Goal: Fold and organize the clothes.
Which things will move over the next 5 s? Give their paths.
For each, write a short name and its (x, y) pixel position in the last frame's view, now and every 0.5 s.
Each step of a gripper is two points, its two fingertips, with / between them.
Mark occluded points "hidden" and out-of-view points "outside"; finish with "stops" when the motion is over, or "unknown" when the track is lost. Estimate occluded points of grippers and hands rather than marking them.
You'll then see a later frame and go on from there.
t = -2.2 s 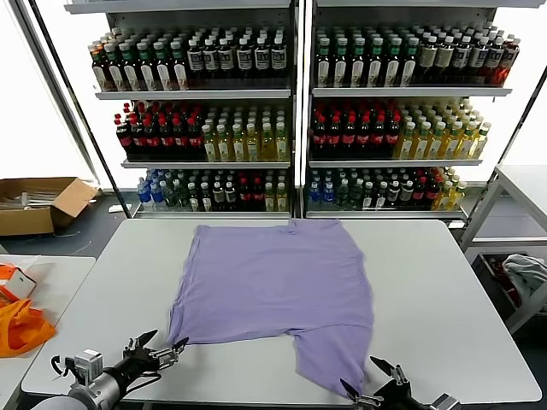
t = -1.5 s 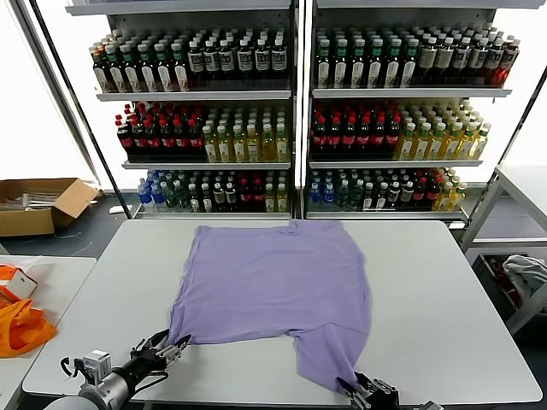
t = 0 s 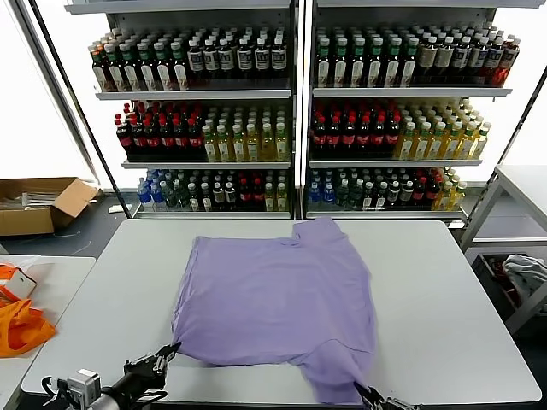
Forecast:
purple T-shirt: (282, 306) (281, 294) (279, 283) (279, 277) (279, 277) (279, 277) (279, 277) (279, 280) (280, 292) (279, 303) (277, 313)
robot's left gripper: (180, 340)/(182, 341) (179, 321)/(181, 322) (183, 298)/(184, 298) (186, 285)/(188, 285) (166, 294)/(185, 293) (161, 311)/(188, 309) (169, 312)/(190, 309) (180, 318)/(184, 317) (179, 331)/(181, 331) (165, 351)/(167, 351) (133, 342)/(153, 341)
robot's right gripper: (356, 371)/(353, 372) (357, 315)/(354, 316) (351, 278)/(349, 279) (354, 277)/(342, 279) (390, 296)/(359, 300) (387, 319)/(360, 320) (368, 318)/(360, 318) (364, 318)/(362, 318) (374, 331)/(371, 331) (385, 349)/(373, 352) (414, 302)/(384, 311)

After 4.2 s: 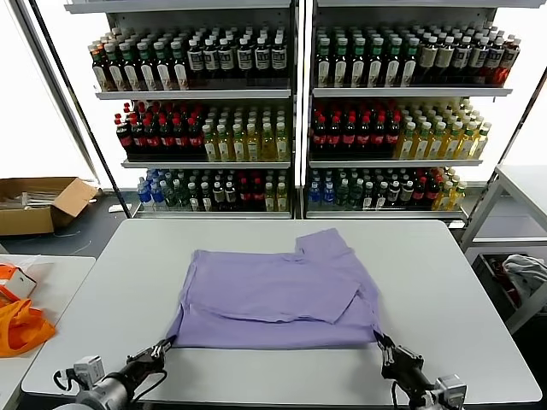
purple T-shirt: (280, 296) (278, 308) (277, 313) (277, 313) (277, 313) (277, 313) (277, 313) (276, 311) (273, 311) (270, 320) (274, 324)
robot's left gripper: (175, 339)/(177, 339) (154, 351)/(163, 351) (129, 325)/(156, 325) (165, 283)/(190, 287) (183, 259)/(206, 263) (187, 261)/(207, 264) (198, 268)/(203, 269) (199, 259)/(200, 259) (188, 258)/(190, 258) (182, 281)/(184, 281) (181, 298)/(183, 298)
robot's right gripper: (377, 344)/(374, 345) (401, 335)/(380, 340) (406, 281)/(377, 291) (373, 250)/(349, 258) (351, 244)/(329, 250) (337, 250)/(323, 254) (328, 251)/(326, 251) (326, 245)/(324, 246) (338, 257)/(336, 257) (351, 285)/(350, 286) (360, 290)/(348, 293)

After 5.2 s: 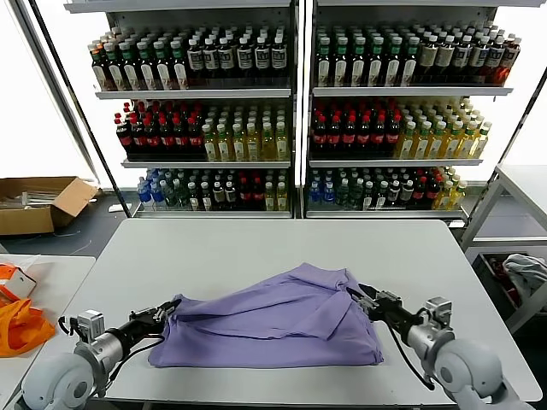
purple T-shirt: (275, 325) (275, 325) (275, 325) (273, 325) (271, 325) (269, 325) (269, 333) stops
robot's left gripper: (181, 299)/(182, 300) (182, 299)/(184, 299) (182, 298)/(184, 298) (182, 296)/(183, 296) (182, 293)/(184, 293) (178, 291)/(180, 292) (176, 302)/(178, 303) (163, 310)/(171, 311) (144, 303)/(173, 304) (157, 326)/(187, 324) (173, 331)/(183, 330)
robot's right gripper: (356, 285)/(338, 289) (337, 280)/(317, 283) (330, 284)/(326, 284) (332, 282)/(330, 282) (336, 277)/(334, 277) (342, 277)/(340, 278) (350, 309)/(348, 310) (368, 306)/(354, 308) (414, 273)/(382, 277) (436, 262)/(401, 265) (440, 258)/(404, 260)

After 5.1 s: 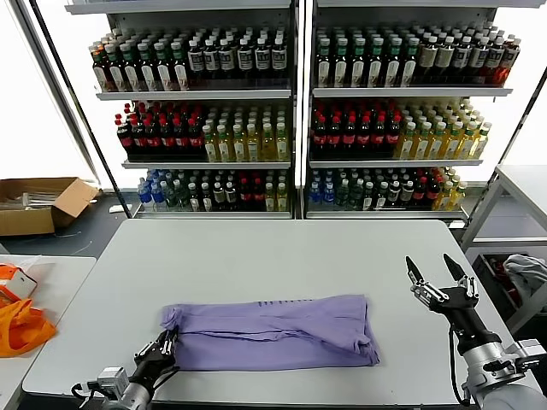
purple T-shirt: (268, 335) (208, 324) (162, 315) (184, 318) (194, 320) (198, 323) (198, 323) (198, 323) (198, 323) (187, 321) (128, 311)
robot's left gripper: (174, 329)/(180, 329) (105, 292)/(108, 292) (91, 257)/(94, 257) (179, 287)/(181, 287) (213, 302)/(215, 303) (219, 299)/(233, 300) (151, 283)/(183, 282) (135, 299)/(166, 297) (153, 305)/(172, 303) (160, 303)/(162, 303) (86, 283)/(88, 282)
robot's right gripper: (441, 257)/(405, 259) (442, 254)/(406, 255) (443, 260)/(406, 260) (438, 266)/(401, 267) (433, 270)/(396, 273) (423, 267)/(386, 271) (418, 269)/(382, 274) (419, 269)/(382, 274) (420, 269)/(383, 274) (424, 269)/(388, 274) (424, 272)/(387, 276)

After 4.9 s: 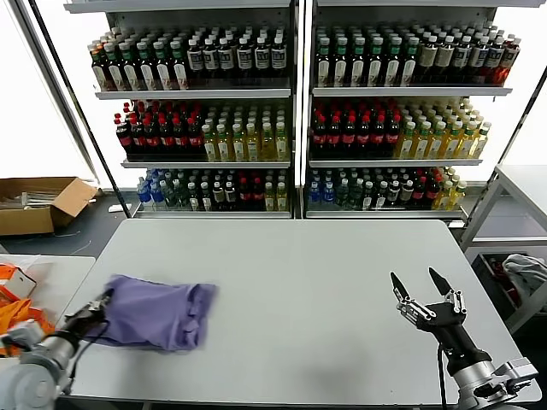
purple T-shirt: (150, 313) (69, 306) (120, 315) (185, 311) (190, 311) (195, 312) (212, 311) (247, 310) (283, 308) (297, 307) (296, 307)
robot's left gripper: (110, 288)/(112, 288) (31, 261)/(34, 260) (158, 296)/(160, 295) (237, 293)/(241, 291) (224, 269)/(242, 258) (171, 252)/(196, 240) (157, 246)/(183, 235) (150, 250)/(176, 238) (155, 254)/(179, 242) (158, 257)/(183, 245) (157, 261)/(182, 249)
robot's right gripper: (425, 272)/(388, 276) (427, 273)/(391, 276) (437, 271)/(400, 274) (414, 283)/(378, 287) (341, 299)/(311, 302) (268, 315)/(241, 321) (242, 325)/(233, 329) (275, 321)/(273, 322) (350, 308)/(342, 312) (356, 276)/(330, 288) (303, 287)/(274, 300)

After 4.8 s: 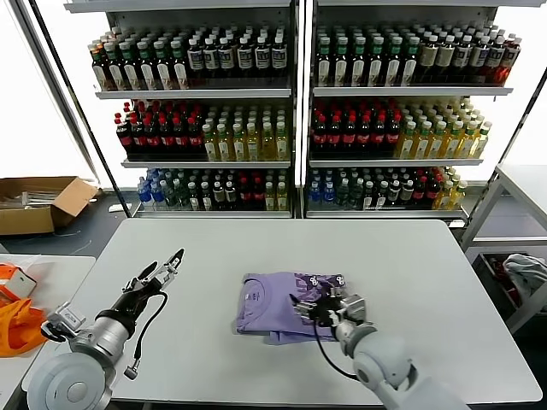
robot's left gripper: (159, 261)/(184, 249) (156, 260)/(180, 248) (149, 261)/(175, 251) (142, 266)/(171, 260) (124, 266)/(159, 268) (114, 273)/(153, 280) (112, 276)/(151, 284) (112, 278)/(151, 287) (114, 277)/(152, 286) (110, 276)/(149, 284) (109, 276)/(148, 284)
robot's right gripper: (317, 285)/(288, 298) (299, 286)/(271, 299) (356, 253)/(325, 261) (419, 268)/(384, 272) (435, 288)/(399, 293) (433, 298)/(396, 304) (441, 300)/(404, 306) (444, 301)/(407, 307) (451, 296)/(413, 302) stops

